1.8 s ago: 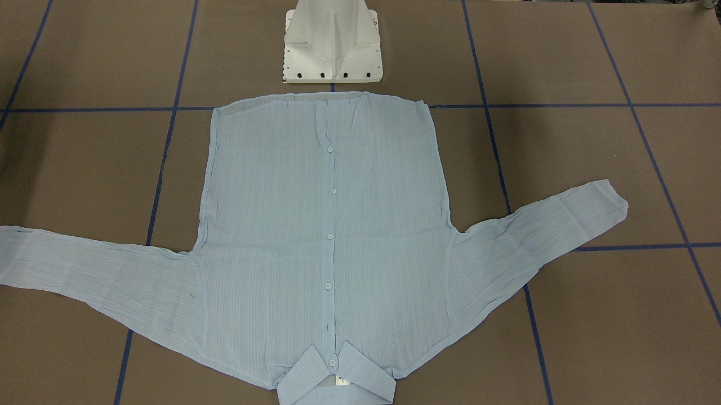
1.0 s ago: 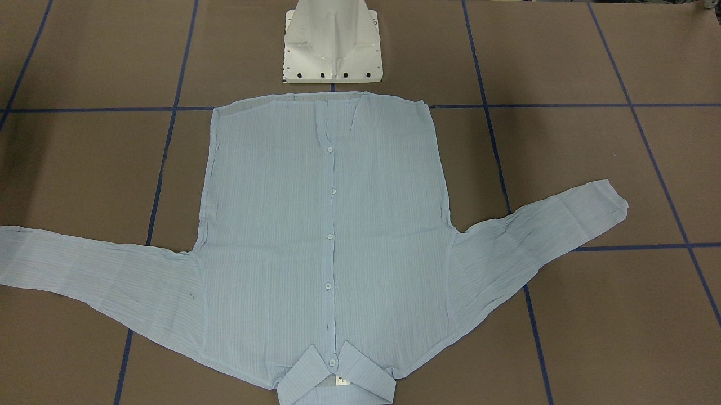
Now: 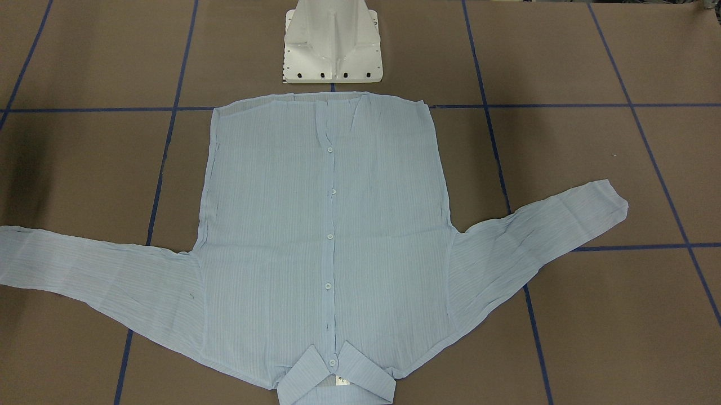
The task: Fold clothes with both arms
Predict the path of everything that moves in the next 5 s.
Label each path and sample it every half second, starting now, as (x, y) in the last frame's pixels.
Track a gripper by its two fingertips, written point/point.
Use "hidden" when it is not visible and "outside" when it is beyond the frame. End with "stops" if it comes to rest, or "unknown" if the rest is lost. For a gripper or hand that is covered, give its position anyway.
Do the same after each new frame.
light blue button-up shirt: (322, 247) (322, 247) (322, 247) (322, 247) (322, 247) (322, 247) (322, 247) (326, 247) (335, 247) (341, 246) (346, 245)
robot's right gripper: outside outside outside outside outside outside outside (21, 264)/(21, 264) (160, 252)/(159, 252) (296, 272)/(295, 272) (377, 277)/(377, 277)

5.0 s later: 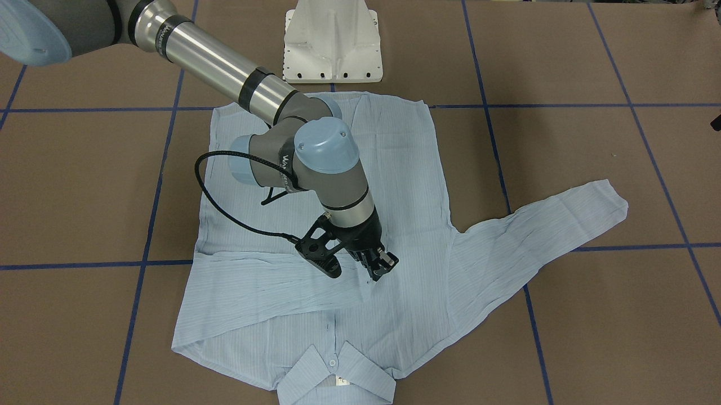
robot's left gripper: outside/(714, 129) outside/(710, 131) (701, 153)/(666, 146) (674, 177)/(640, 173) (662, 192)/(631, 191) (651, 203)/(624, 204) (641, 210)/(614, 210) (633, 210)/(609, 210) (633, 210)/(611, 210) (631, 210)/(610, 210) (623, 211)/(614, 211)
robot's right gripper: (376, 277)/(376, 277) (394, 277)/(393, 276) (413, 266)/(399, 258) (436, 255)/(402, 239) (425, 256)/(392, 239) (416, 256)/(385, 239) (409, 257)/(378, 241) (407, 258)/(376, 241) stops

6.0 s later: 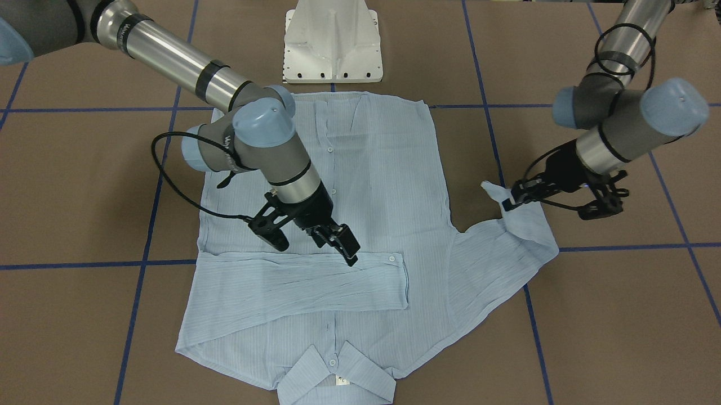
light blue button-up shirt: (339, 246) (329, 246) (324, 246) stops
robot's left gripper: (509, 209)/(509, 209) (375, 210)/(375, 210) (300, 218)/(300, 218) (268, 215)/(267, 215) (243, 209)/(240, 209) (252, 195)/(220, 195) (308, 167)/(278, 162) (363, 166)/(337, 160) (389, 175)/(364, 171) (395, 178)/(371, 176) (396, 178)/(371, 175)
robot's right gripper: (357, 263)/(328, 246) (277, 278)/(249, 260) (238, 269)/(211, 253) (177, 275)/(150, 260) (136, 276)/(109, 261) (146, 266)/(120, 251) (186, 213)/(161, 199) (229, 143)/(201, 128) (238, 123)/(210, 109) (233, 125)/(209, 111) (230, 123)/(210, 111)

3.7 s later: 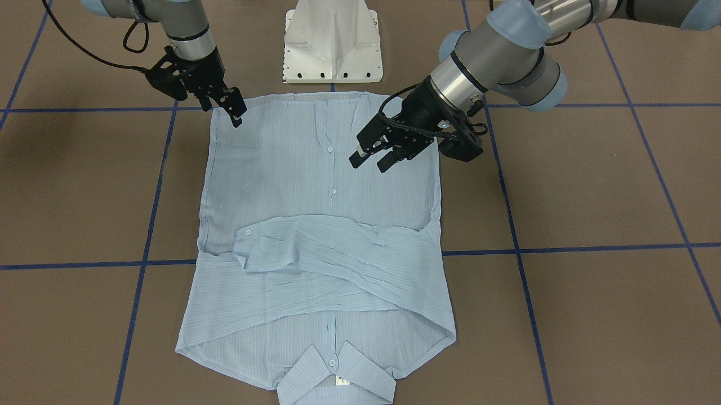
robot's left gripper: (379, 170)/(353, 165) (394, 178)/(370, 175) (395, 178)/(371, 175) (396, 178)/(372, 175) (396, 178)/(372, 175) (396, 178)/(372, 175) (397, 178)/(373, 175) (420, 178)/(396, 179) (434, 149)/(407, 154) (446, 117)/(421, 123) (434, 106)/(411, 112)
robot's right gripper: (238, 126)/(210, 111) (236, 124)/(209, 110) (231, 125)/(208, 111) (229, 123)/(209, 111) (228, 121)/(210, 110) (225, 118)/(215, 112) (218, 115)/(218, 115) (220, 111)/(220, 111) stops

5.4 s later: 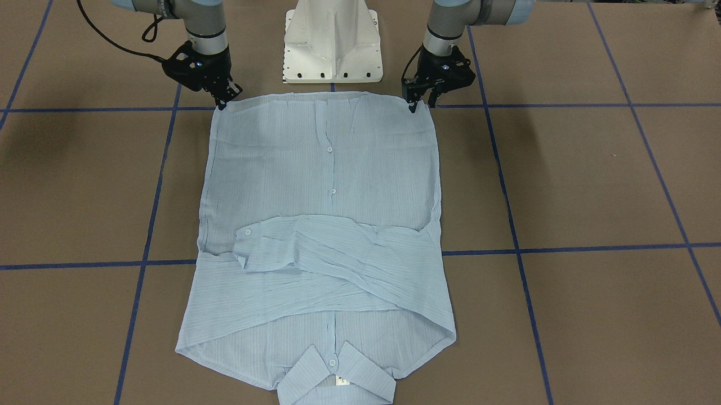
light blue button-up shirt: (320, 245) (320, 245) (320, 245) (320, 245) (319, 241) (319, 238) (319, 239) (320, 257) (320, 272) (320, 282) (321, 286)
robot's left gripper: (429, 108)/(411, 113) (424, 110)/(415, 112) (427, 107)/(414, 111) (420, 107)/(420, 107) (415, 97)/(415, 97) (407, 73)/(407, 73) (418, 82)/(417, 82) (429, 128)/(429, 128) (442, 158)/(442, 158) (441, 206)/(441, 206) (456, 250)/(456, 250)
robot's right gripper: (222, 109)/(222, 109) (223, 109)/(223, 109) (223, 109)/(223, 109) (223, 109)/(223, 109) (224, 107)/(224, 107) (219, 94)/(219, 94) (212, 104)/(211, 104) (200, 136)/(200, 136) (189, 171)/(189, 171) (175, 215)/(175, 215) (174, 266)/(174, 266)

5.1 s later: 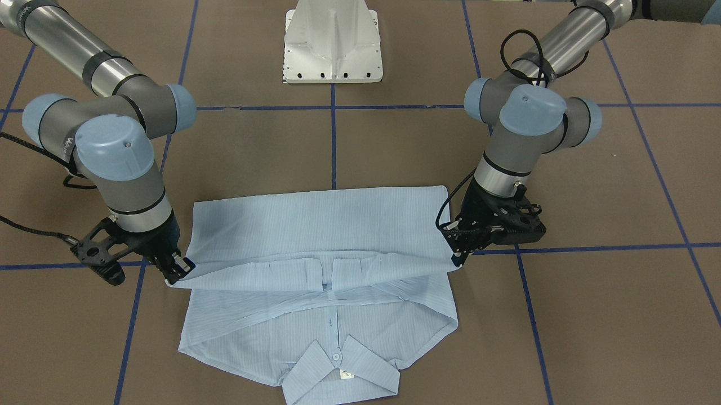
robot's left gripper: (457, 262)/(457, 262) (459, 287)/(459, 287) (457, 301)/(456, 301) (466, 314)/(466, 314) (472, 322)/(471, 322) (493, 326)/(478, 328) (517, 317)/(501, 320) (527, 310)/(512, 312) stops
robot's right gripper: (175, 278)/(175, 278) (181, 302)/(181, 302) (177, 317)/(177, 317) (177, 326)/(177, 326) (179, 328)/(179, 328) (188, 338)/(177, 330) (195, 303)/(170, 279) (209, 253)/(186, 229) (208, 240)/(185, 219) (215, 232)/(198, 218) (209, 221)/(209, 221)

